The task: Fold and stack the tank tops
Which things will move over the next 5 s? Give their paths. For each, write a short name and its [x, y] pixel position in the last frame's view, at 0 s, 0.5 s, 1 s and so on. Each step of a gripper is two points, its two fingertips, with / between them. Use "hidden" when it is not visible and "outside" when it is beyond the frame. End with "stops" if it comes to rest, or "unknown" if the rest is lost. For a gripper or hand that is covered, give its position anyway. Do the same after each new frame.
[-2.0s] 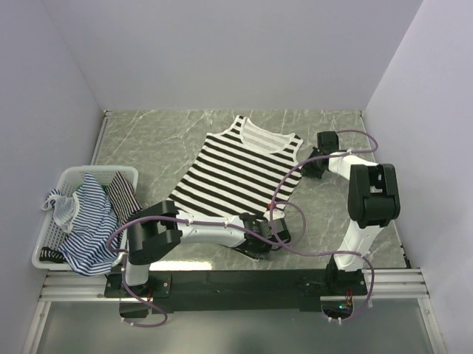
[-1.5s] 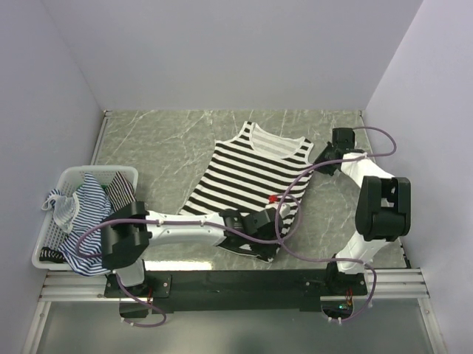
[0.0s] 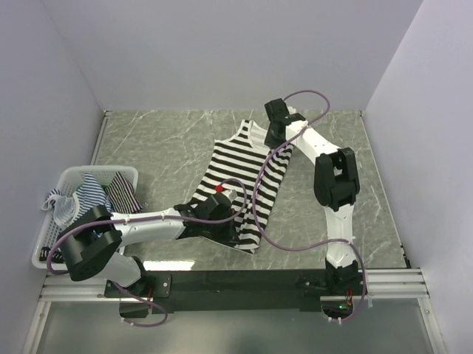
robot's left gripper: [239, 241]/[239, 241] [236, 241]/[236, 241] [232, 242]/[234, 242] [221, 237]/[228, 236] [236, 219]/[243, 219] [236, 228]/[242, 227] stops
robot's right gripper: [272, 147]/[272, 147] [270, 149]/[271, 149] [267, 140]/[275, 142] [277, 167]/[285, 170] [265, 212]/[273, 213] [244, 238]/[251, 235] [244, 244]/[252, 241] [249, 252]/[256, 248] [249, 253]/[257, 249] [249, 250]/[252, 249] [250, 250]/[250, 250]

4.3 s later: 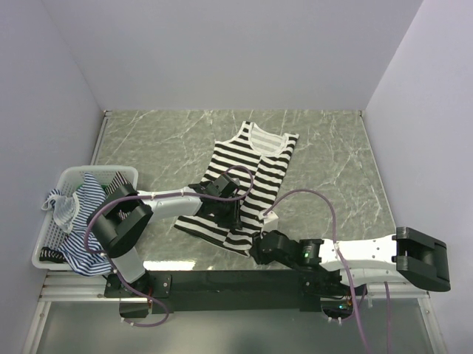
robot's left gripper: [235, 228]/[241, 228] [235, 228]/[241, 228] [235, 228]/[241, 228] [235, 228]/[241, 227] [242, 224]/[246, 224] [235, 244]/[236, 244] [231, 243]/[231, 243] [224, 241]/[228, 242] [220, 237]/[226, 238] [216, 240]/[222, 241] [217, 239]/[217, 239]
robot's right gripper: [249, 251]/[255, 249] [250, 250]/[250, 250] [254, 255]/[254, 255] [246, 259]/[257, 257] [271, 210]/[276, 213] [274, 190]/[278, 192] [282, 186]/[287, 188] [282, 183]/[289, 185] [279, 179]/[287, 181] stops

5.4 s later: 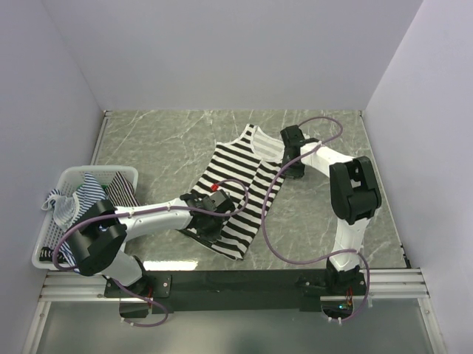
black-and-white striped tank top: [238, 192] [238, 192] [238, 193] [243, 196] [252, 201] stops
robot's left gripper: [215, 240]/[215, 240] [216, 231]/[222, 232] [244, 237]/[245, 237] [258, 247]/[258, 247] [287, 247]/[288, 247] [278, 205]/[287, 207] [226, 157]/[232, 155] [212, 164]/[218, 163] [208, 163]/[214, 162] [208, 162]/[214, 162] [209, 167]/[215, 166]
robot's right gripper: [286, 176]/[294, 177] [287, 173]/[294, 174] [278, 162]/[284, 165] [286, 162]/[291, 165] [296, 150]/[301, 153] [302, 124]/[309, 129] [260, 166]/[267, 168] [209, 228]/[216, 227] [201, 250]/[208, 248] [205, 254]/[210, 252] [208, 253]/[208, 253]

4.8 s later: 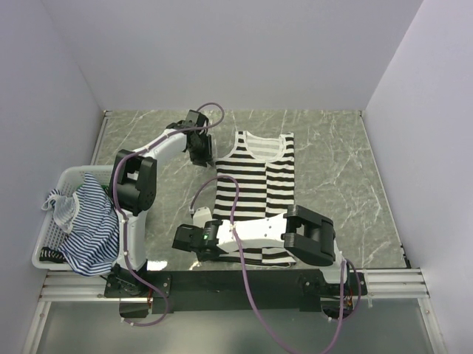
robot's left gripper: [208, 166]/[214, 165] [212, 167]/[219, 166] [215, 164]/[221, 162] [217, 162]/[217, 162] [211, 163]/[211, 163] [218, 162]/[218, 162] [245, 156]/[245, 156] [256, 163]/[256, 163] [258, 163]/[258, 163] [255, 164]/[262, 163] [237, 161]/[243, 160]
robot's right gripper: [208, 253]/[208, 253] [207, 254]/[207, 254] [206, 253]/[206, 253] [209, 254]/[209, 254] [198, 255]/[198, 255] [209, 256]/[209, 256] [231, 257]/[231, 257] [247, 260]/[247, 260] [251, 262]/[251, 262] [250, 260]/[255, 261] [254, 238]/[261, 241]

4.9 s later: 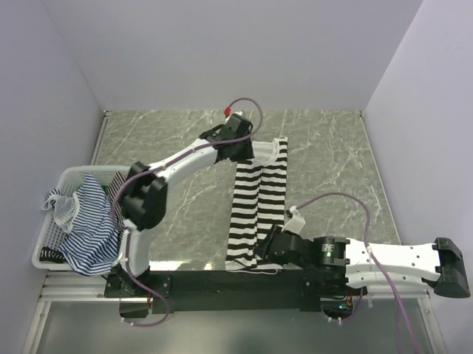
black-and-white striped tank top: [259, 205] [259, 205] [259, 205] [259, 204] [259, 198] [259, 179] stops
robot's left gripper: [246, 158]/[253, 156] [210, 210]/[213, 209] [217, 234]/[219, 234] [222, 228]/[225, 227] [224, 225]/[227, 224] [220, 219]/[223, 218] [225, 218]/[230, 216] [226, 221]/[231, 219] [225, 226]/[229, 226] [227, 227]/[228, 227] [225, 227]/[225, 227]
robot's right gripper: [254, 249]/[261, 251] [253, 202]/[259, 204] [241, 172]/[246, 173] [258, 174]/[266, 175] [260, 172]/[266, 173] [261, 152]/[266, 153] stops

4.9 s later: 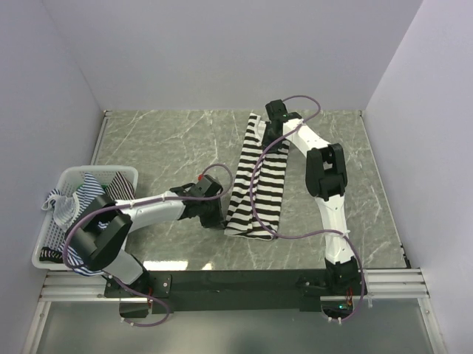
robot's left gripper: [225, 227]/[225, 227] [222, 227]/[225, 225] [216, 228]/[225, 225] [215, 224]/[223, 222] [218, 225]/[229, 224] [226, 228]/[232, 227] [227, 230]/[227, 230] [224, 242]/[224, 242] [221, 251]/[221, 251] [234, 201]/[234, 201] [241, 173]/[241, 173]
robot's right gripper: [264, 151]/[267, 152] [265, 152]/[272, 154] [267, 158]/[276, 160] [268, 214]/[278, 215] [270, 233]/[280, 236] [265, 235]/[272, 238] [270, 237]/[270, 237] [268, 245]/[268, 245] [265, 251]/[265, 251] [274, 209]/[274, 209] [278, 180]/[278, 180]

